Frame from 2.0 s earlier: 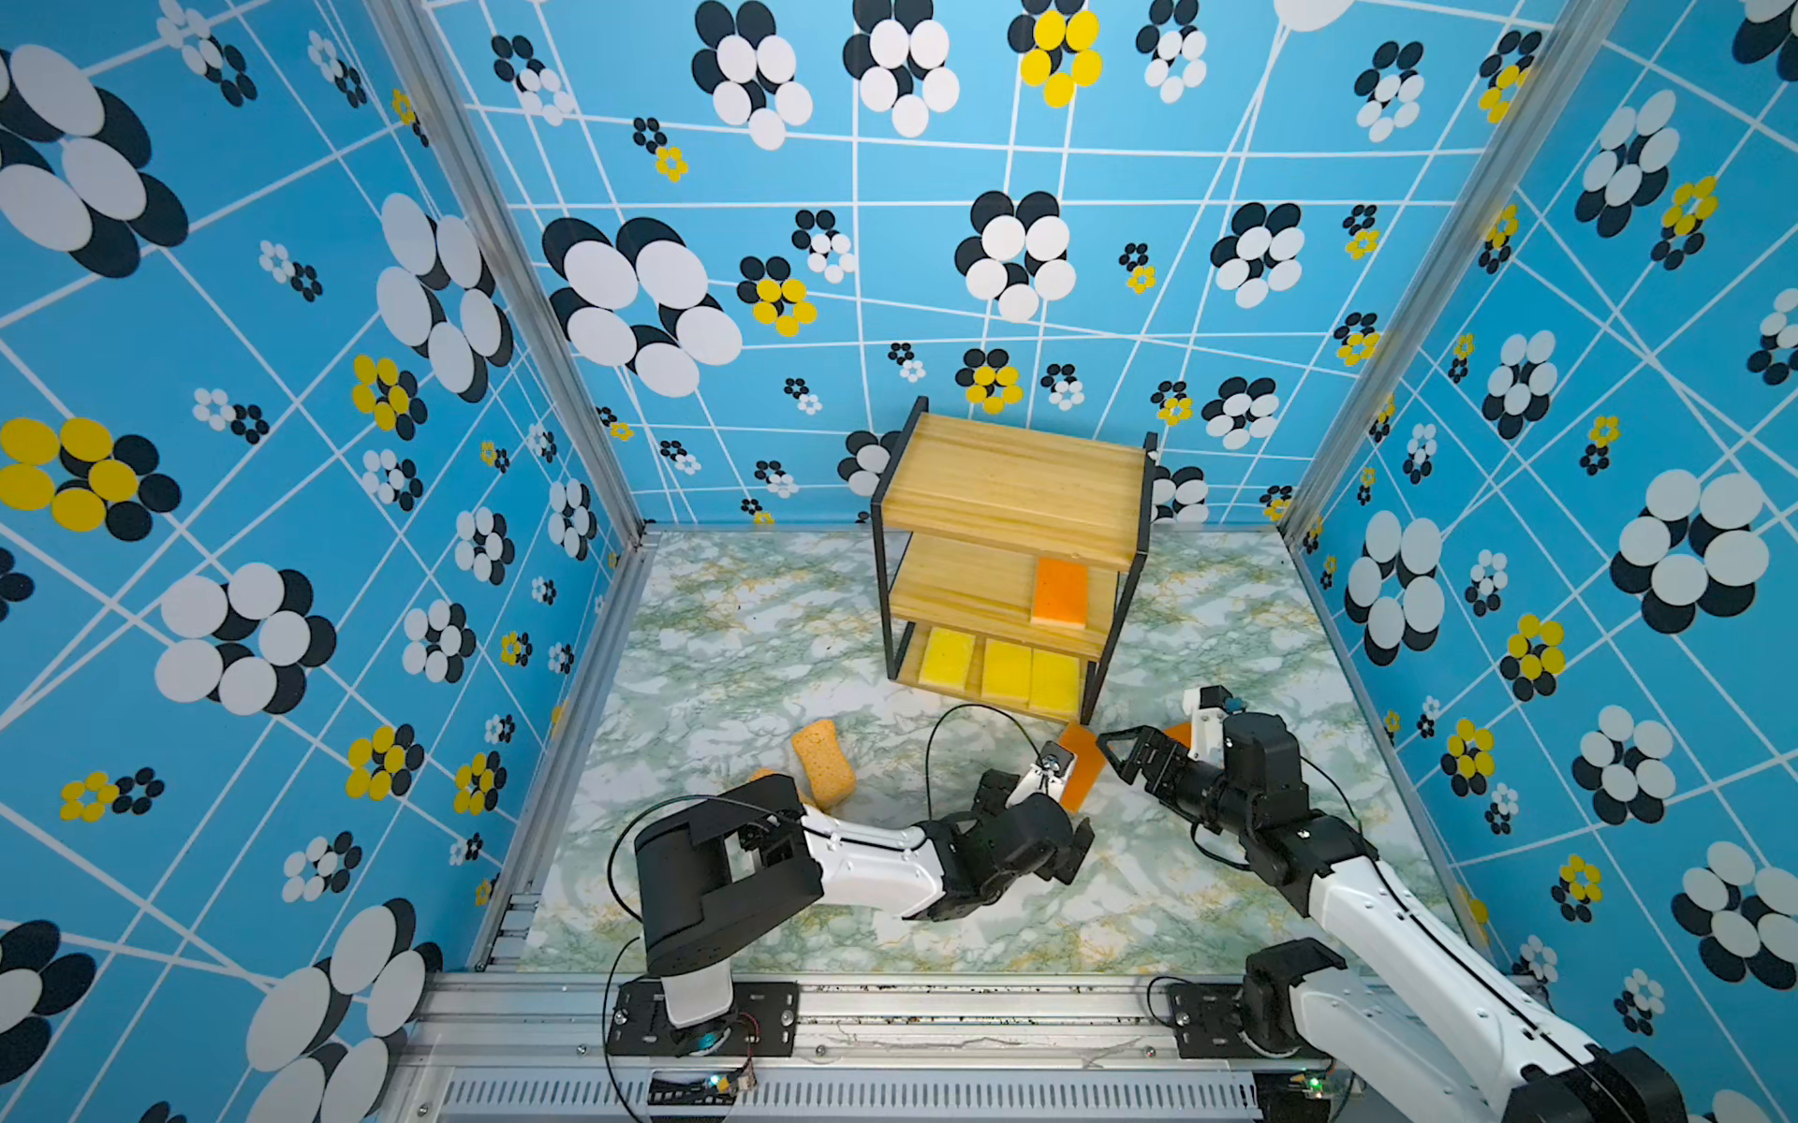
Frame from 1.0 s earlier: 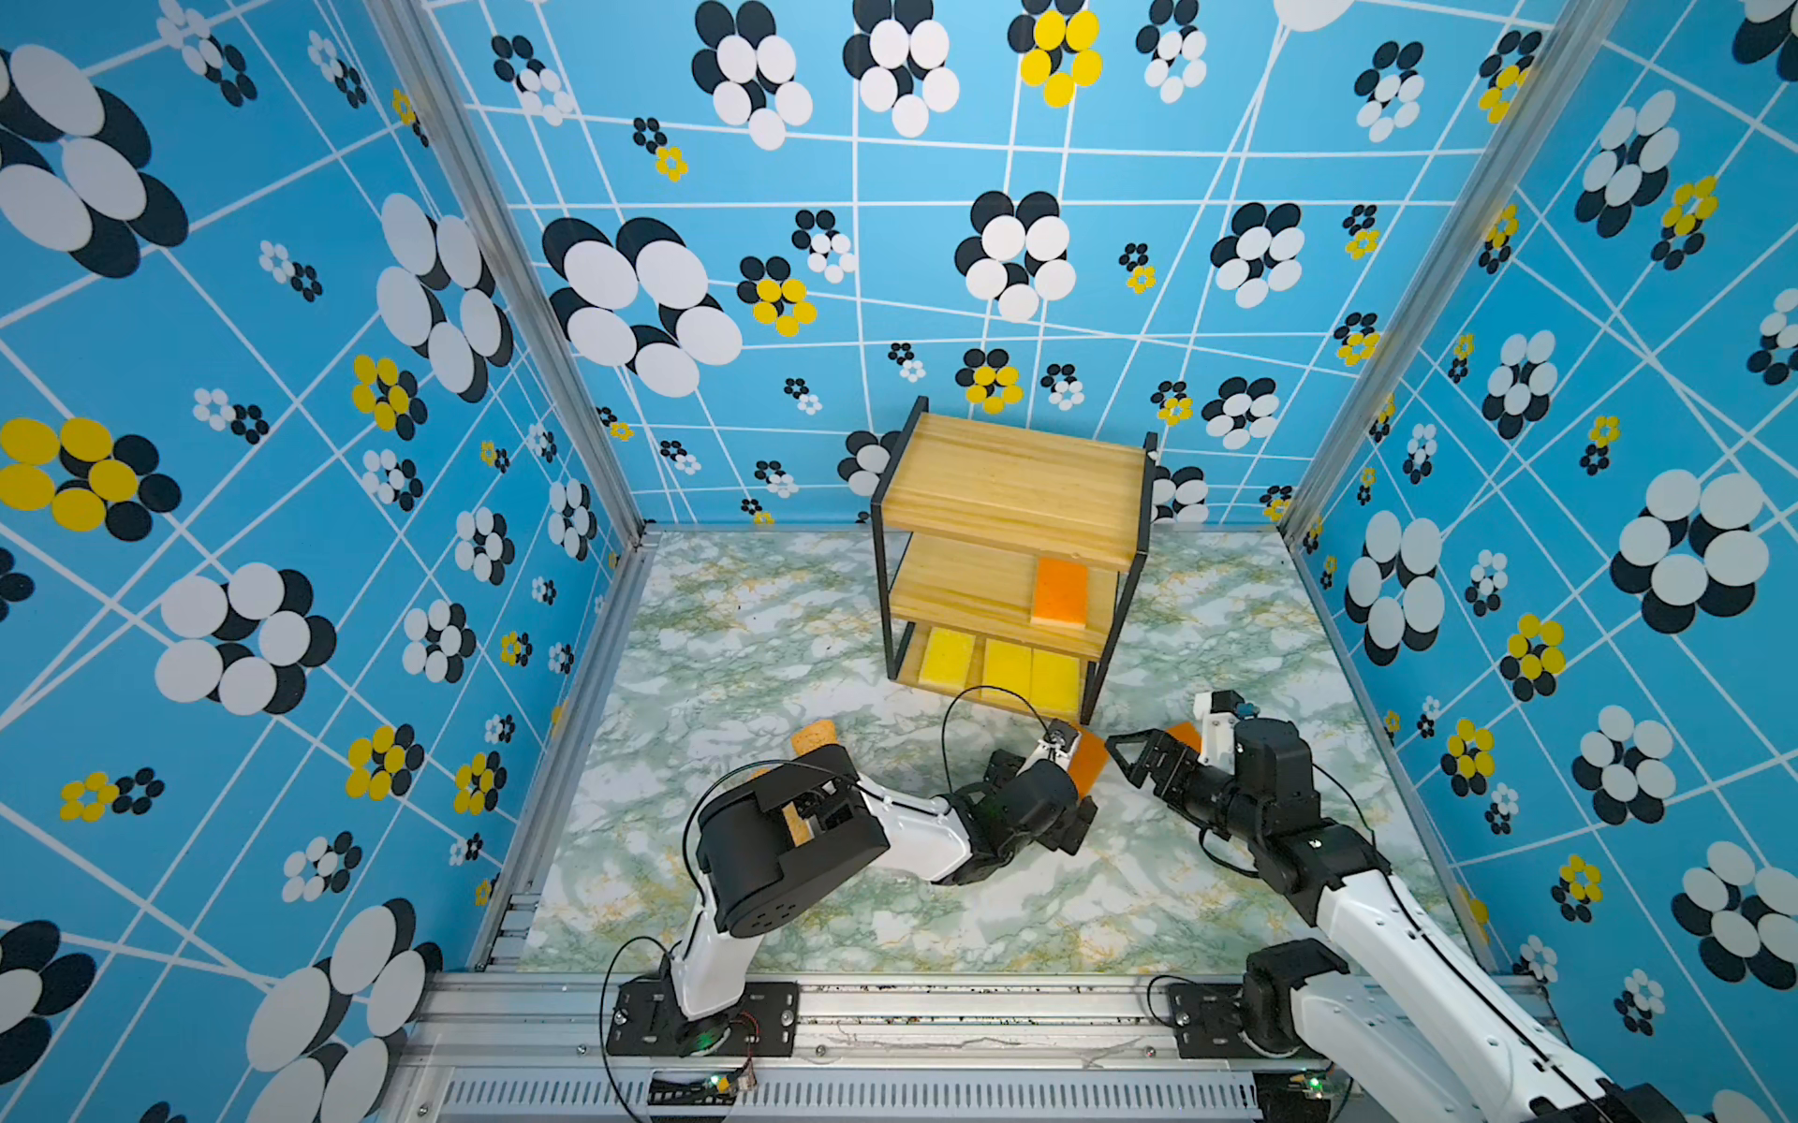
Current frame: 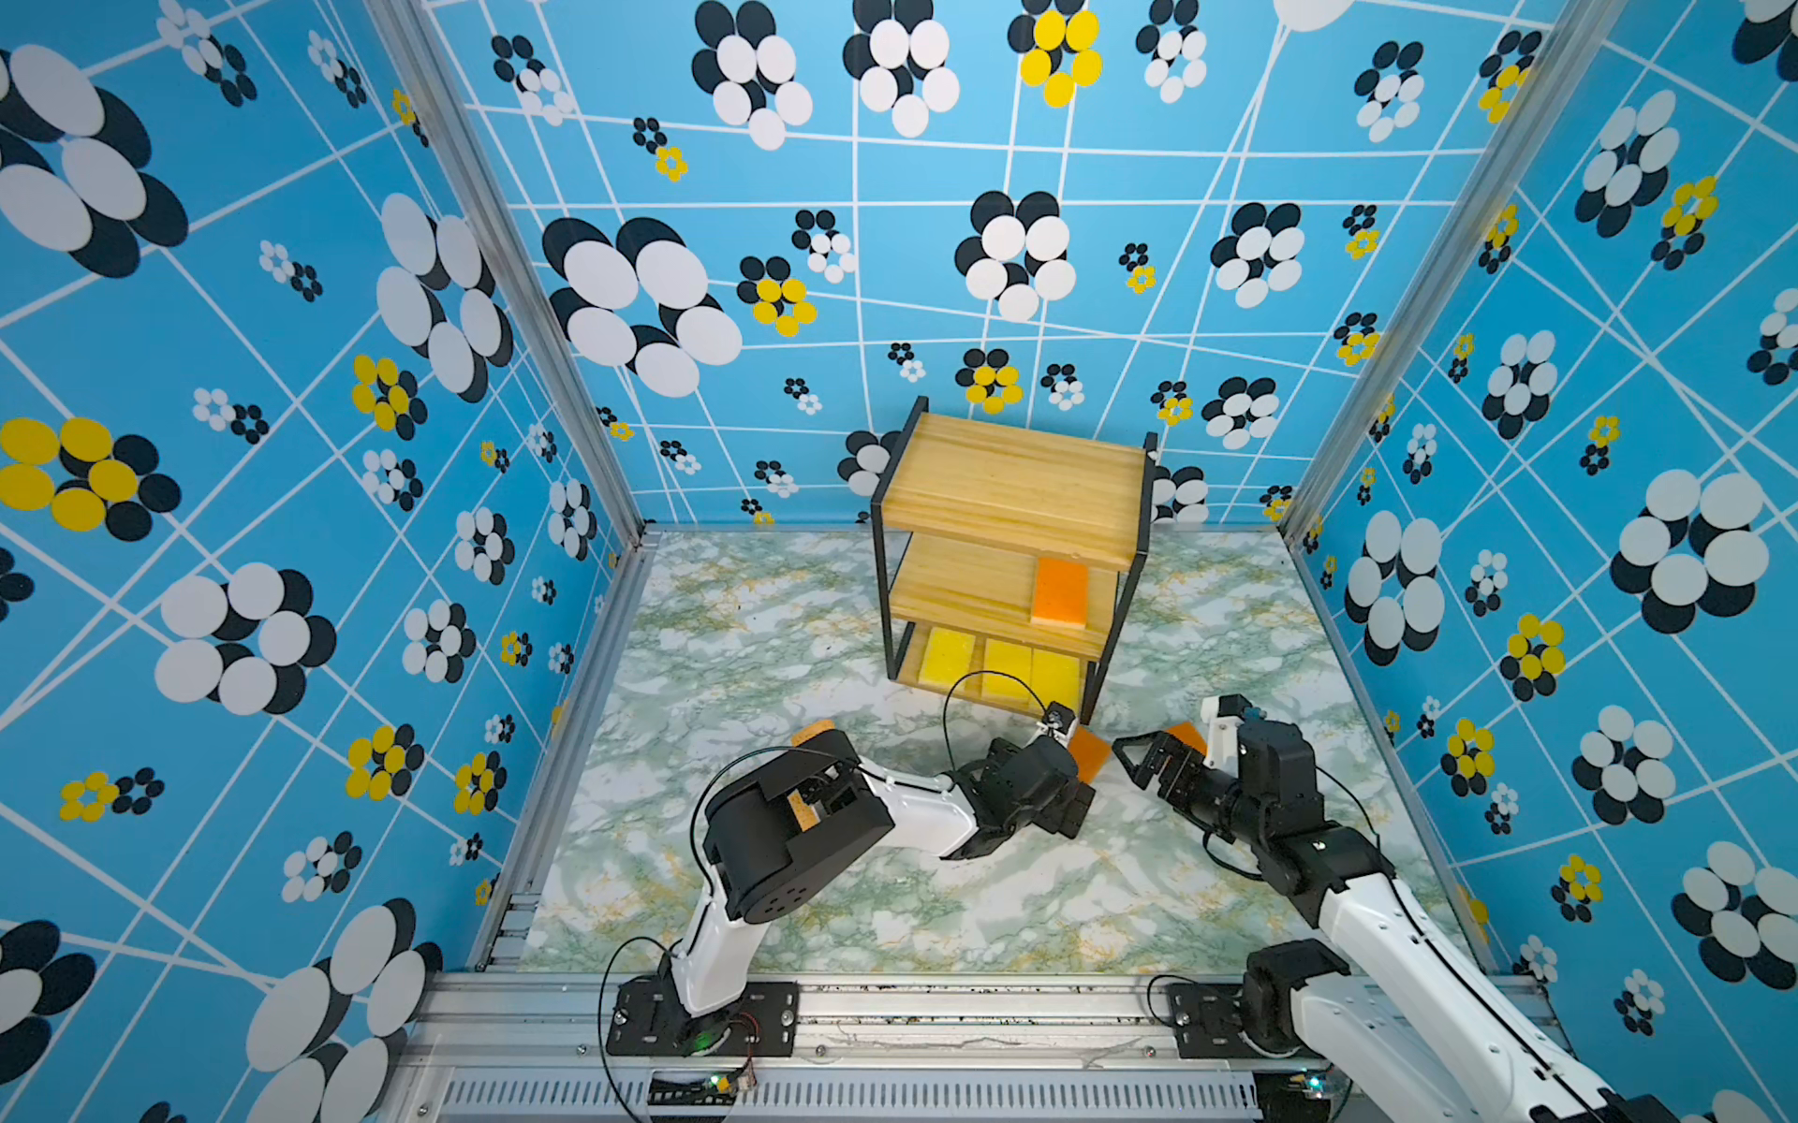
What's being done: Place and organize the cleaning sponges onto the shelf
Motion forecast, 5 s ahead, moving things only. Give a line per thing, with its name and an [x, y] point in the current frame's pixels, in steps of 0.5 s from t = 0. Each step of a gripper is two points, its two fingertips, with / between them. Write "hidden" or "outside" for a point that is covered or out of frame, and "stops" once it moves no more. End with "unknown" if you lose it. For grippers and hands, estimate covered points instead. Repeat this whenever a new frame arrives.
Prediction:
orange sponge: [1079, 761] [1077, 761] [1073, 759] [1061, 746] [1045, 726] [997, 649] [997, 584] stops
robot's left gripper: [1023, 757]/[1084, 791] [1022, 772]/[1081, 812] [1029, 778]/[1065, 801] [1017, 776]/[1049, 796] [1007, 755]/[1043, 777] [958, 684]/[1000, 701] [959, 619]/[1001, 630] [971, 611]/[1012, 622] [975, 602]/[1015, 611] stops

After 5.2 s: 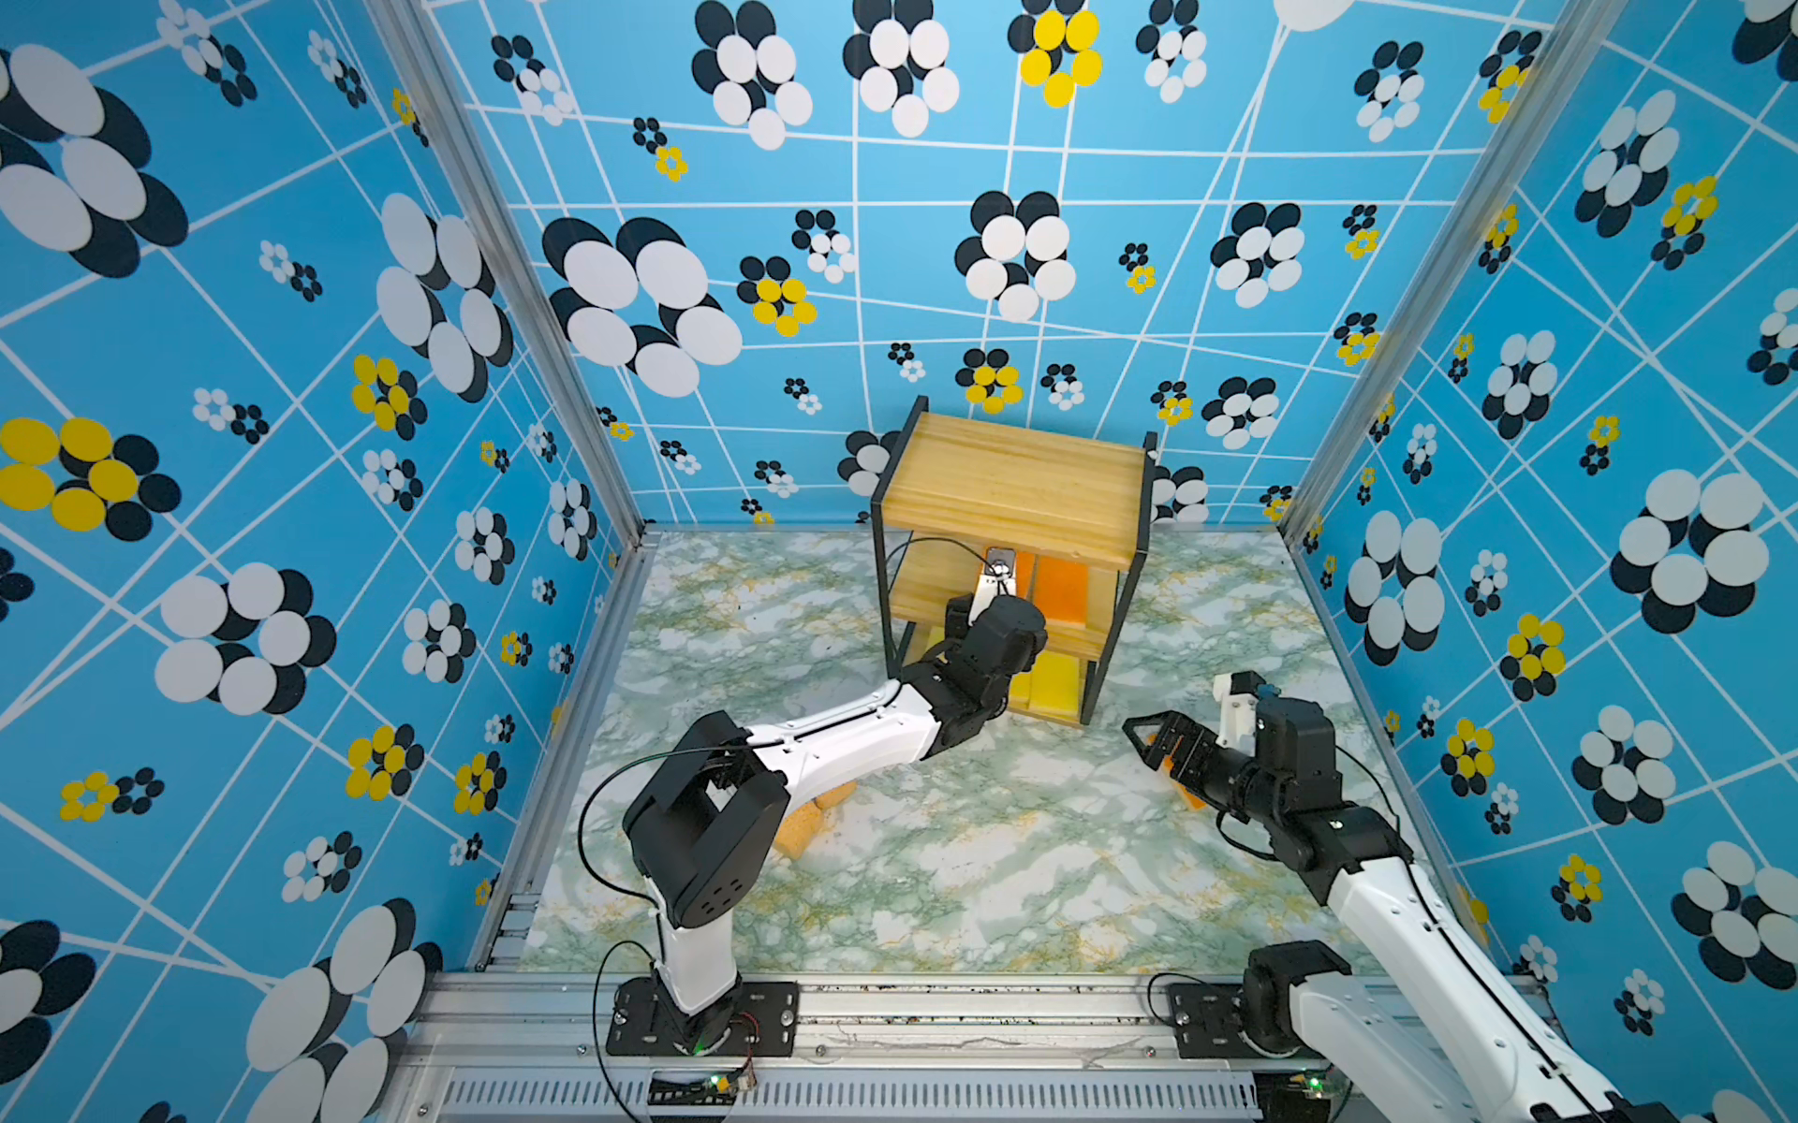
orange sponge: [1191, 764] [1191, 764] [1191, 764] [1191, 764] [1191, 764] [1191, 764] [1186, 761] [1165, 759] stops
robot's left gripper: [973, 596]/[1022, 603] [968, 597]/[1022, 604] [955, 602]/[1026, 611] [944, 623]/[1018, 634] [889, 676]/[965, 683] [872, 704]/[947, 707] [872, 704]/[947, 707] [872, 705]/[946, 707] [912, 718]/[982, 731] [1061, 738]/[1125, 780] [1102, 764]/[1162, 814]
robot's right gripper: [1126, 725]/[1172, 755] [1128, 724]/[1174, 755] [1130, 725]/[1175, 756] [1152, 710]/[1211, 741] [1161, 737]/[1226, 770] [1172, 756]/[1241, 787] [1172, 748]/[1238, 777] [1115, 766]/[1177, 790] [1109, 766]/[1172, 793] [1175, 741]/[1229, 790] [1153, 671]/[1193, 718]

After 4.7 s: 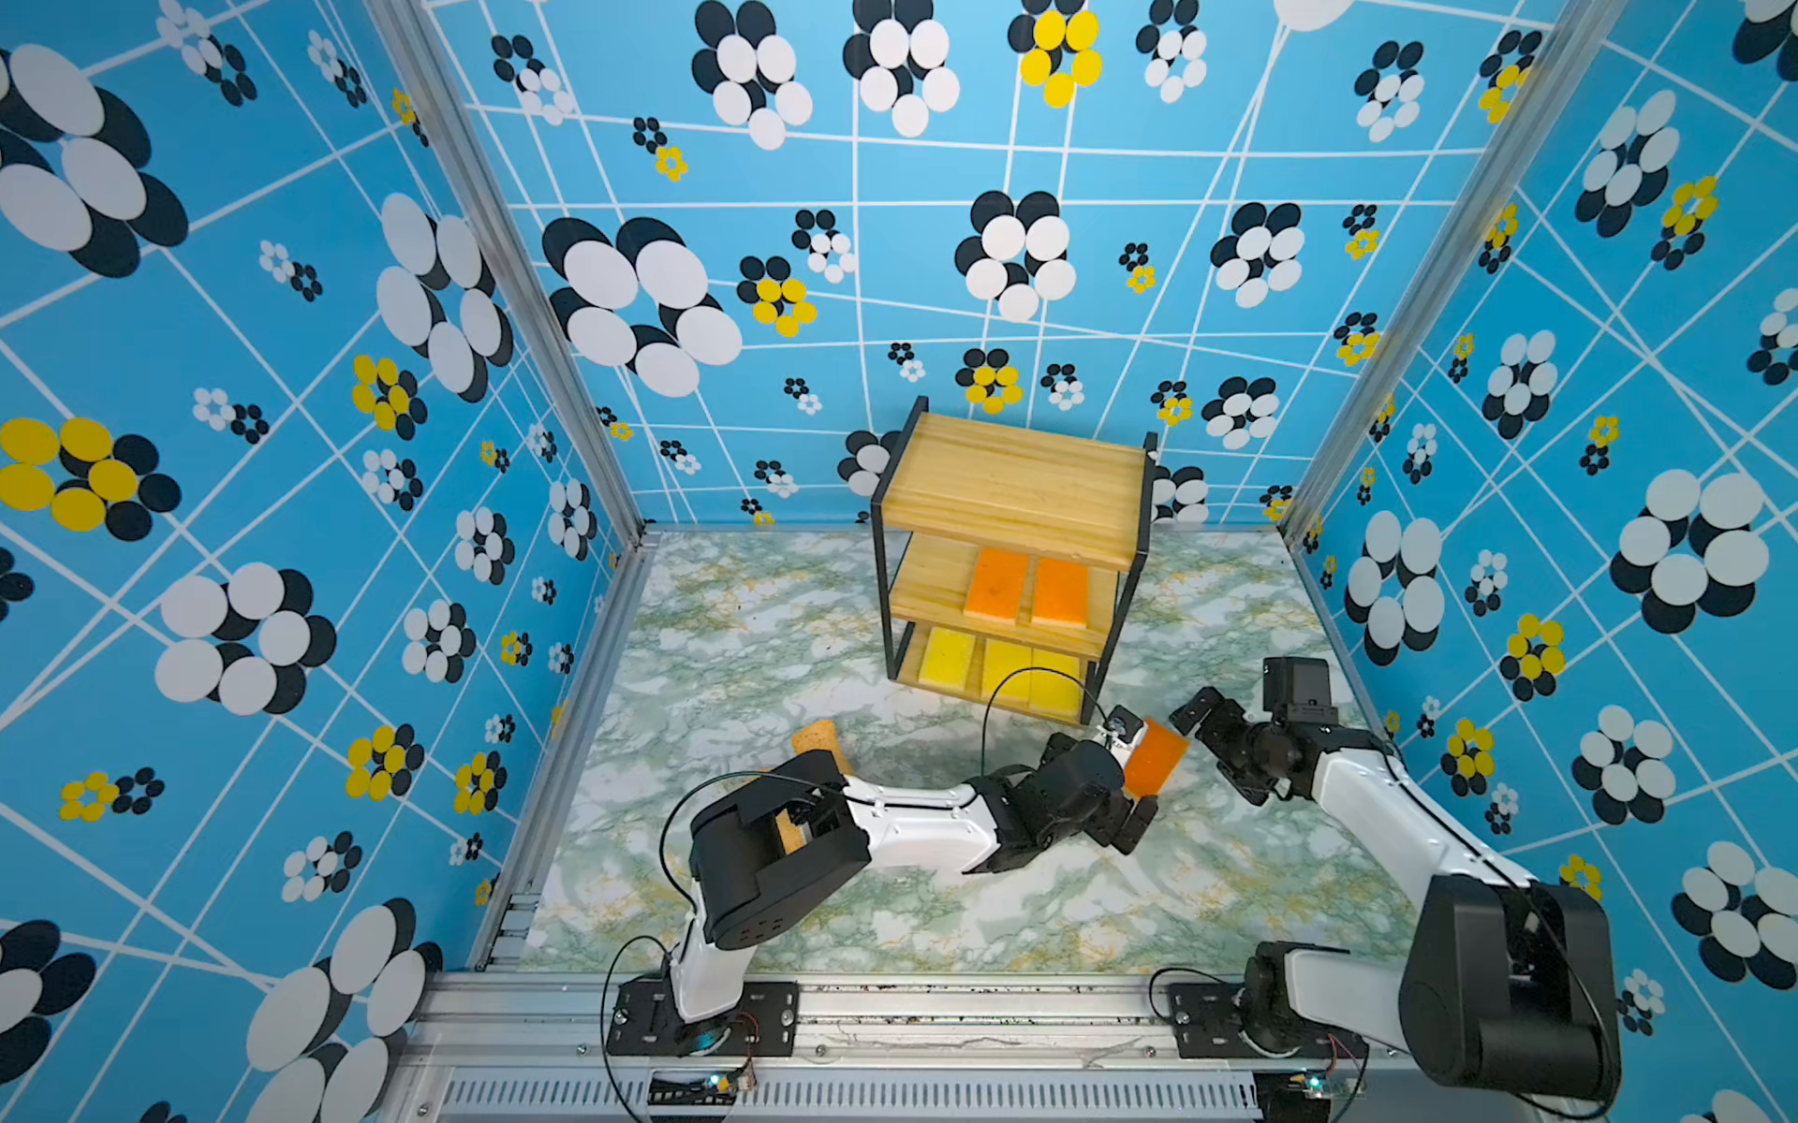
orange sponge: [1152, 758] [1152, 758] [1124, 769] [1104, 780] stops
robot's left gripper: [1091, 752]/[1153, 800] [1103, 764]/[1162, 817] [1075, 780]/[1129, 835] [1050, 796]/[1098, 856] [1049, 784]/[1095, 843] [1059, 771]/[1104, 829] [1060, 768]/[1104, 825] [1058, 768]/[1103, 825] [1046, 753]/[1087, 813] [1051, 747]/[1088, 809] [1073, 738]/[1107, 803]
robot's right gripper: [1172, 716]/[1221, 766] [1139, 665]/[1175, 711] [1104, 695]/[1137, 737] [1108, 713]/[1145, 757] [1138, 708]/[1178, 754] [1144, 710]/[1183, 757] [1144, 715]/[1184, 761] [1122, 729]/[1155, 774] [1118, 720]/[1150, 764] stops

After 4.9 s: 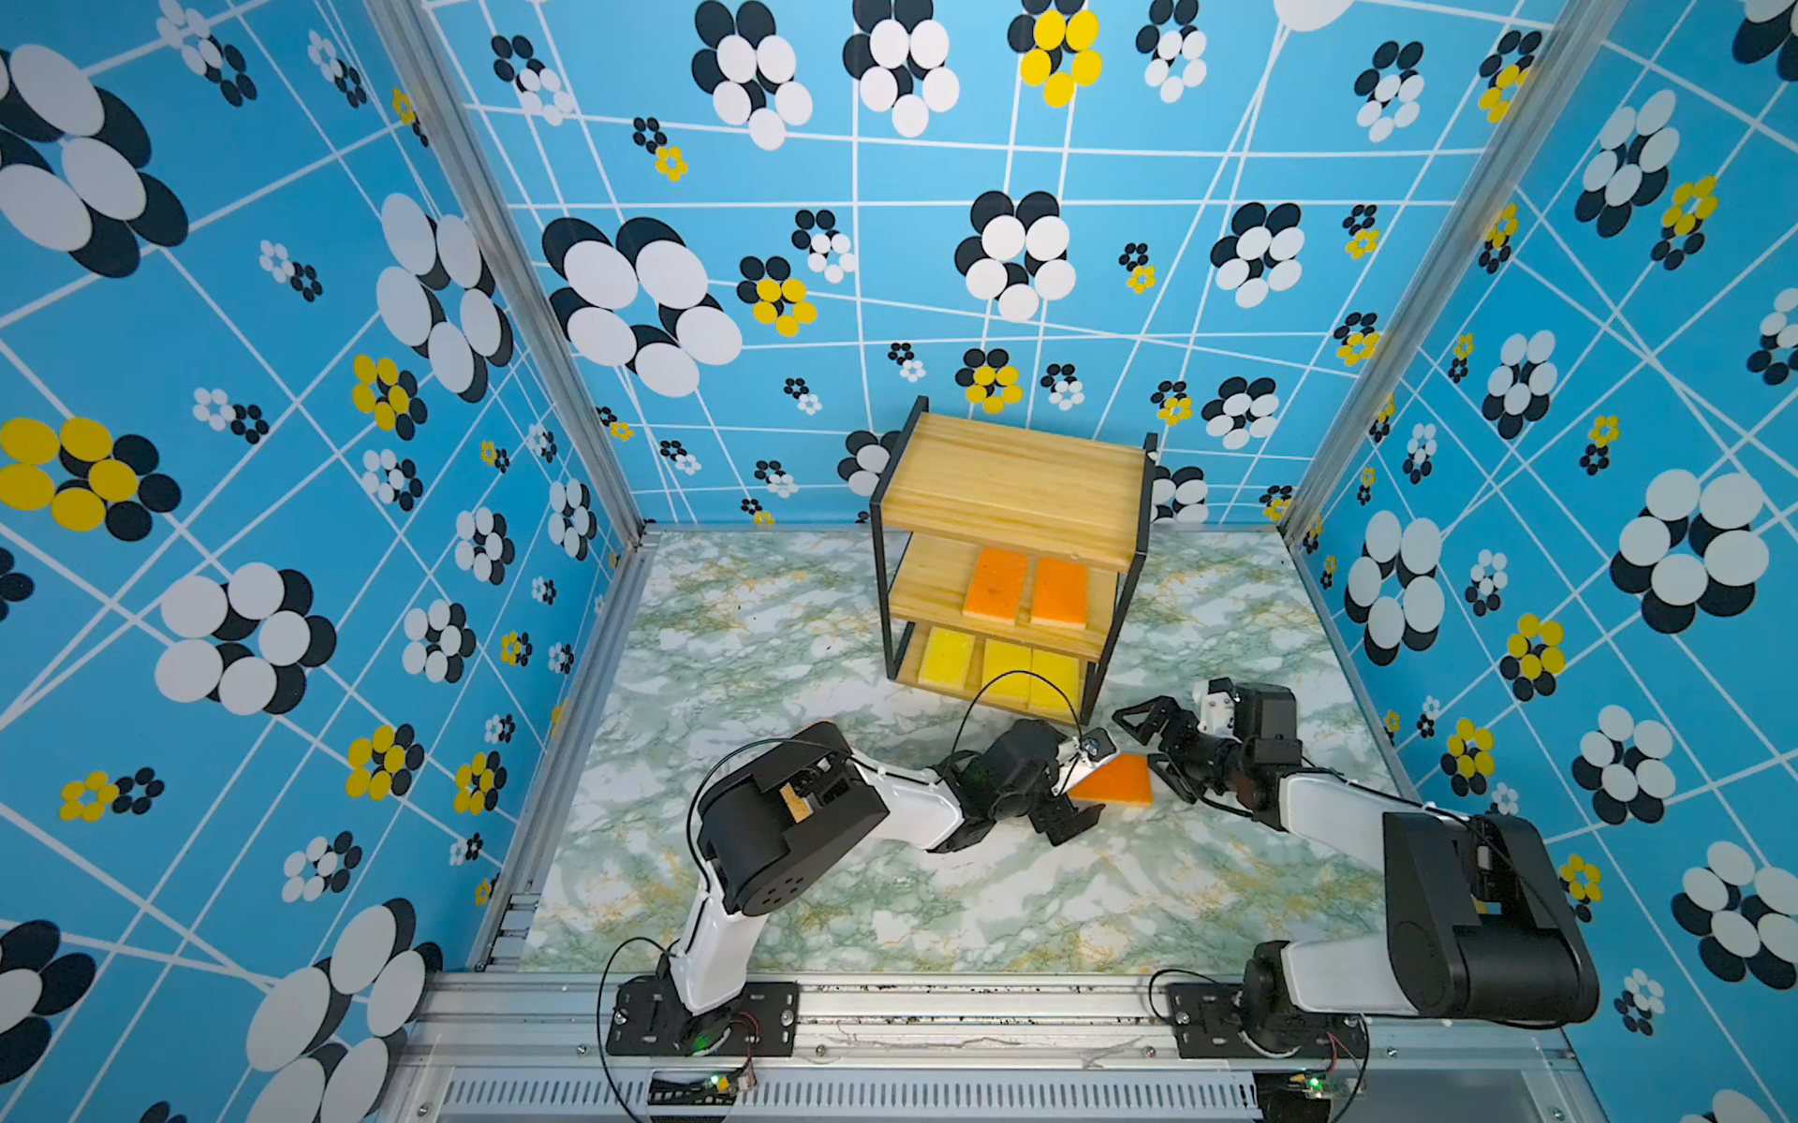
orange sponge: [1107, 778] [1107, 778] [1104, 716] [1104, 713] [1118, 727] [1138, 747] stops
robot's left gripper: [1067, 742]/[1101, 807] [1077, 745]/[1109, 811] [1069, 741]/[1102, 803] [1070, 738]/[1105, 800] [1104, 757]/[1136, 825] [1127, 740]/[1161, 809] [1107, 747]/[1156, 806] [1106, 763]/[1161, 816] stops
robot's right gripper: [1115, 716]/[1146, 759] [1114, 715]/[1144, 758] [1113, 714]/[1143, 756] [1114, 716]/[1145, 758] [1145, 705]/[1178, 748] [1149, 701]/[1178, 746] [1153, 693]/[1181, 741] [1151, 713]/[1181, 760] [1150, 726]/[1181, 774] [1148, 730]/[1174, 779] [1139, 728]/[1154, 777]

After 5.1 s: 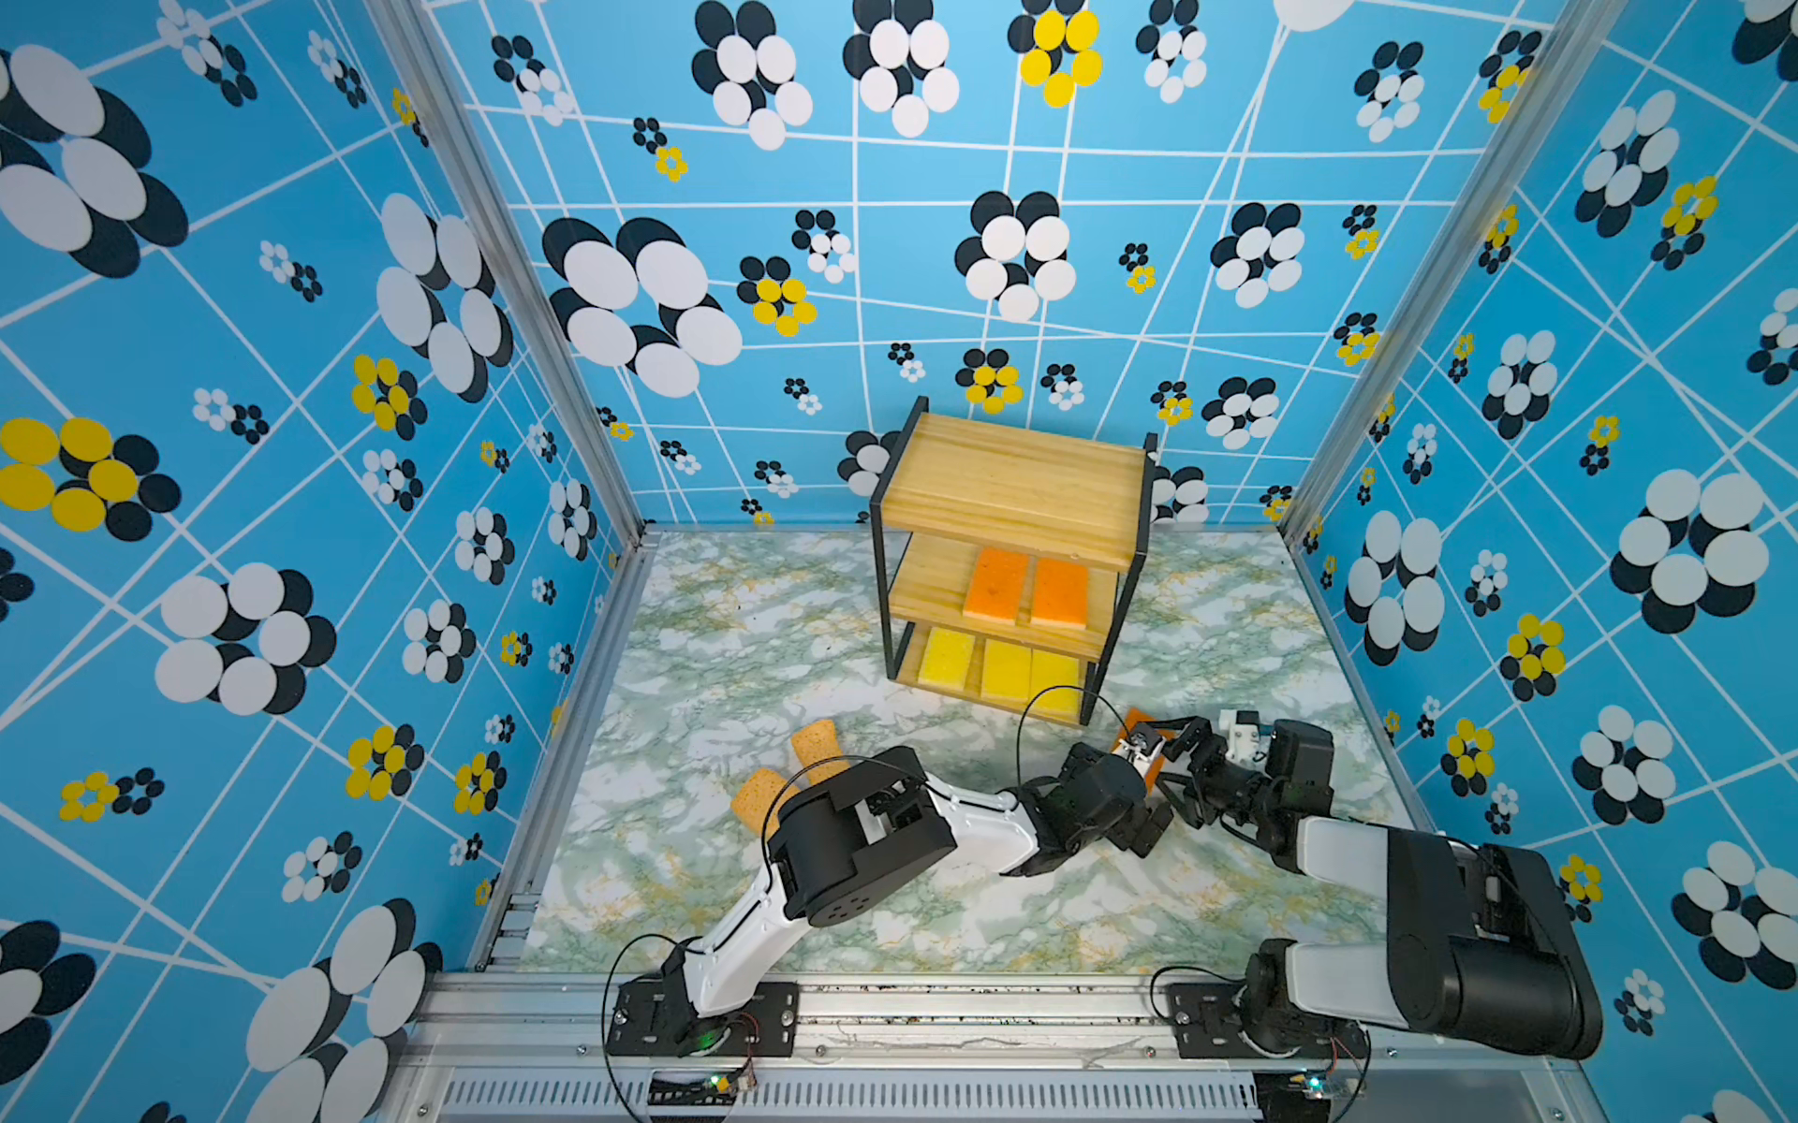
orange sponge: [1141, 747] [1148, 751] [1156, 756] [1158, 758] [1160, 758] [1166, 758] [1169, 758] [1169, 758] [1169, 778] [1166, 772] [1113, 733]
robot's left gripper: [1109, 760]/[1168, 807] [1104, 757]/[1163, 802] [1109, 756]/[1167, 800] [1113, 754]/[1163, 791] [1114, 752]/[1170, 795] [1120, 753]/[1172, 794] [1124, 754]/[1168, 791] [1129, 759]/[1161, 787] [1127, 774]/[1155, 803] [1129, 771]/[1160, 804] [1077, 738]/[1115, 773]
robot's right gripper: [1139, 727]/[1153, 776] [1170, 724]/[1191, 774] [1177, 731]/[1198, 785] [1180, 731]/[1200, 786] [1183, 731]/[1201, 785] [1186, 729]/[1203, 784] [1188, 728]/[1204, 782] [1192, 725]/[1207, 778] [1198, 724]/[1211, 779] [1203, 717]/[1215, 772] [1205, 707]/[1217, 762]

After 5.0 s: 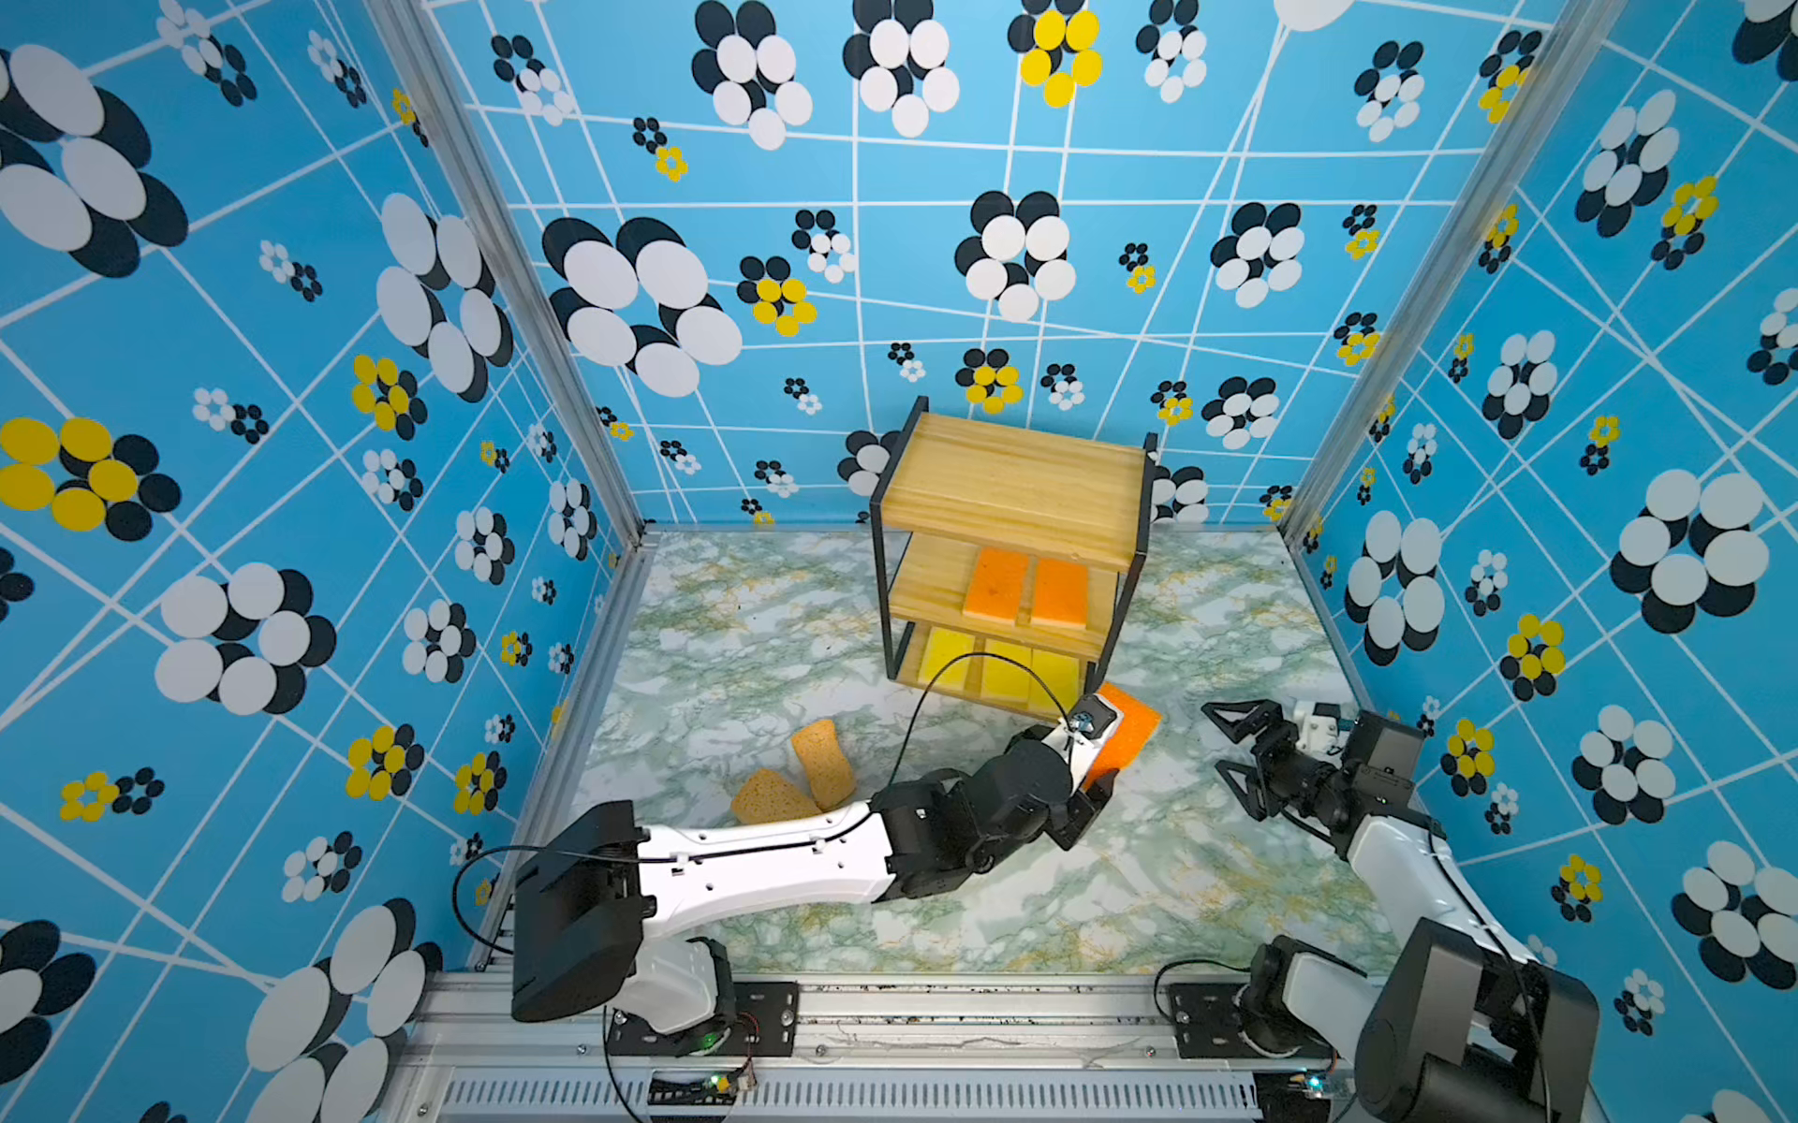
orange sponge: [1113, 733] [1028, 671] [958, 620] [941, 606] [942, 598] [943, 589] [944, 582] stops
robot's left gripper: [1077, 738]/[1115, 773] [994, 688]/[1035, 717] [931, 640]/[974, 661] [920, 625]/[961, 642] [930, 605]/[970, 623] [927, 595]/[967, 612] [929, 589]/[968, 605] stops

